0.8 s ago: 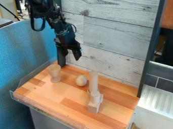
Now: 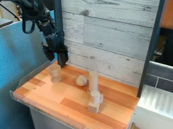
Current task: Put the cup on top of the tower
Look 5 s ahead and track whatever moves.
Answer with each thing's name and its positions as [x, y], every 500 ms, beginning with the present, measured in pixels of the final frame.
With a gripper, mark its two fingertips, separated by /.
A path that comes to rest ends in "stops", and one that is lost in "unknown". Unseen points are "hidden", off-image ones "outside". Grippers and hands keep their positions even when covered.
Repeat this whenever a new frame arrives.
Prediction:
wooden egg cup: [55, 73] [55, 73] [55, 73] [56, 73] [56, 73] [58, 71] [66, 58] [73, 53] [79, 54] [85, 62] [90, 71]
black robot gripper: [51, 61]/[64, 64] [43, 65]/[56, 68] [44, 68]/[57, 71] [44, 68]/[57, 70] [46, 68]/[56, 70] [50, 67]/[56, 68] [57, 56]/[61, 56] [63, 51]/[68, 51] [70, 51]/[74, 50] [75, 59]/[80, 59] [81, 66]/[85, 67]

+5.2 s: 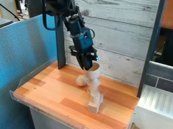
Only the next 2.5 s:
wooden egg cup: [93, 74] [93, 78] [93, 81] [94, 84] [96, 85] [97, 85]
black robot gripper: [83, 69]/[87, 71] [84, 73]/[88, 74] [84, 76]/[88, 78] [85, 79]/[89, 81] [87, 80]/[91, 82] [88, 80]/[92, 82]

